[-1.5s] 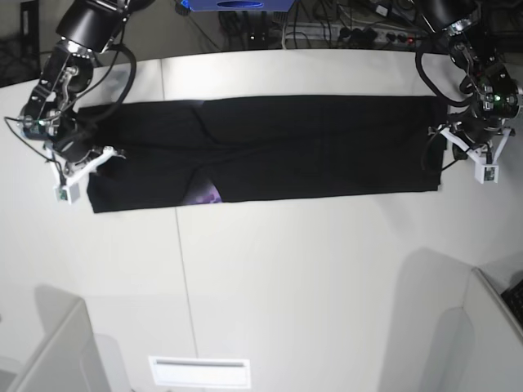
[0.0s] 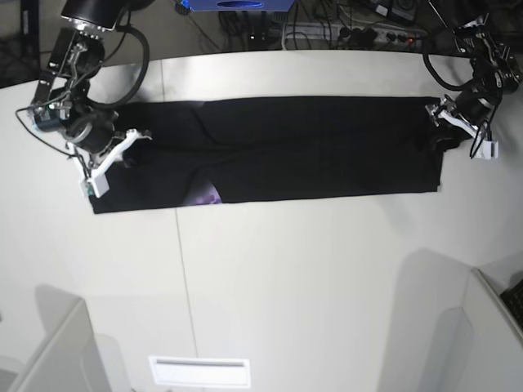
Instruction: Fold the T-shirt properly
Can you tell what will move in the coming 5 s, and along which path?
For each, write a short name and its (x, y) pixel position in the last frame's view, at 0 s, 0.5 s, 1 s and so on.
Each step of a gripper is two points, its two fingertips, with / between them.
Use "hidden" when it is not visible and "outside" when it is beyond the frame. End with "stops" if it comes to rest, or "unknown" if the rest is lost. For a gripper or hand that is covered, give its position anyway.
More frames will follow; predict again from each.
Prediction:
black T-shirt with sun print: (265, 152) (266, 151) (291, 148) (290, 149) (276, 149) (261, 150) (252, 150) (248, 150) stops
robot's left gripper: (442, 145)/(419, 149) (434, 142)/(432, 142) (457, 138)/(455, 139) (446, 147)/(444, 147) (393, 144)/(391, 143) (344, 147)/(342, 146) (299, 159)/(297, 158) (294, 158)/(292, 157) (292, 158)/(290, 158) (293, 158)/(258, 146) (285, 168)/(282, 167)
robot's right gripper: (137, 170)/(136, 170) (136, 170)/(135, 170) (135, 164)/(135, 164) (140, 164)/(140, 164) (140, 164)/(140, 164) (140, 165)/(139, 165) (137, 165)/(137, 165) (128, 165)/(127, 165) (128, 165)/(128, 165) (128, 165)/(128, 165) (129, 169)/(128, 169)

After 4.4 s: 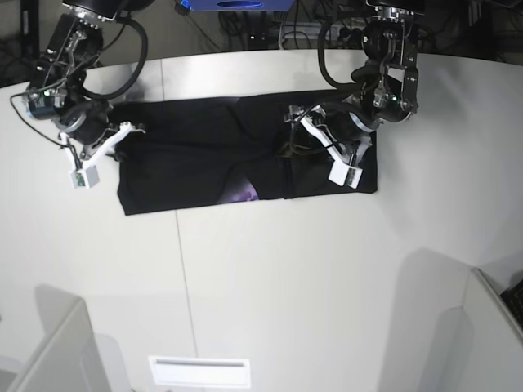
black T-shirt with sun print: (248, 150) (248, 150) (248, 150) (248, 150) (248, 150) (247, 151) (243, 155) (254, 155) (274, 153) (285, 152) (291, 150)
robot's left gripper: (304, 161)/(273, 153) (274, 167)/(253, 158) (423, 150)/(423, 150) (448, 120)/(448, 120) (399, 130)/(399, 130) (364, 143)/(364, 143) (334, 140)/(334, 140) (336, 140)/(336, 140) (337, 140)/(337, 140) (337, 137)/(337, 137) (339, 135)/(339, 135)
robot's right gripper: (128, 165)/(128, 165) (129, 167)/(128, 167) (137, 179)/(108, 175) (141, 183)/(120, 173) (160, 174)/(138, 167) (158, 166)/(148, 164) (152, 184)/(150, 184) (192, 186)/(189, 186) (249, 177)/(246, 177) (264, 175)/(261, 176) (297, 165)/(294, 166)

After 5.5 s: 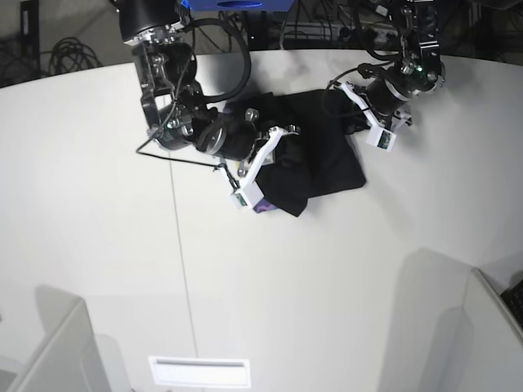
black T-shirt with sun print: (297, 149) (299, 147) (299, 145) (304, 140) (306, 137) (306, 138) (306, 138) (306, 138) (306, 138) (301, 143) (295, 149)
robot's left gripper: (340, 131)/(340, 131) (399, 113)/(399, 113) (430, 110)/(429, 110) (453, 107)/(453, 107) (454, 102)/(454, 102) (432, 118)/(417, 116) (409, 144)/(370, 138) (374, 135)/(340, 133) (358, 148)/(324, 144) (348, 146)/(343, 146) (326, 166)/(321, 162)
robot's right gripper: (298, 166)/(295, 167) (307, 162)/(304, 162) (320, 162)/(295, 167) (364, 141)/(339, 153) (398, 133)/(376, 154) (268, 193)/(267, 193) (256, 182)/(256, 182) (250, 177)/(249, 177) (224, 180)/(223, 180) (215, 184)/(215, 184) (143, 176)/(143, 176)

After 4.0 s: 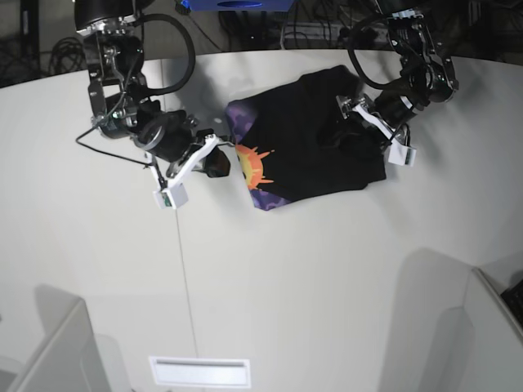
black T-shirt with sun print: (306, 138) (301, 143) (295, 149) (269, 139) (255, 132) (251, 127) (246, 130) (243, 132) (243, 133) (248, 137) (248, 137)
robot's left gripper: (358, 148)/(324, 144) (348, 146)/(343, 146) (326, 166)/(321, 162) (292, 171)/(290, 165) (260, 157)/(260, 151) (253, 167)/(254, 161) (242, 163)/(244, 157) (239, 163)/(241, 157) (242, 167)/(243, 160) (241, 197)/(249, 165) (229, 244)/(234, 202)
robot's right gripper: (224, 180)/(223, 180) (215, 184)/(215, 184) (143, 176)/(143, 176) (107, 152)/(107, 152) (100, 130)/(99, 130) (106, 124)/(106, 124) stops

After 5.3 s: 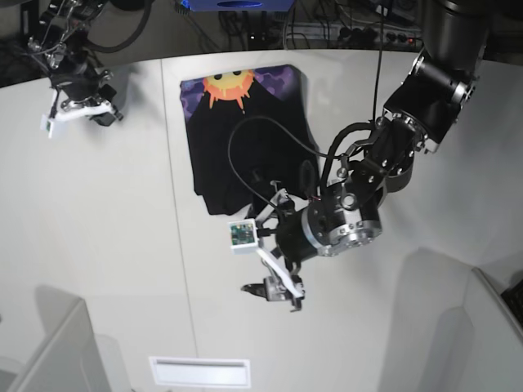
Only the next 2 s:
robot's left gripper: (244, 284)/(239, 239) (321, 234)/(321, 234) (336, 118)/(336, 118) (330, 30)/(330, 30) outside
robot's right gripper: (105, 128)/(105, 128) (93, 129)/(92, 129) (96, 82)/(96, 82) (133, 22)/(132, 22) outside

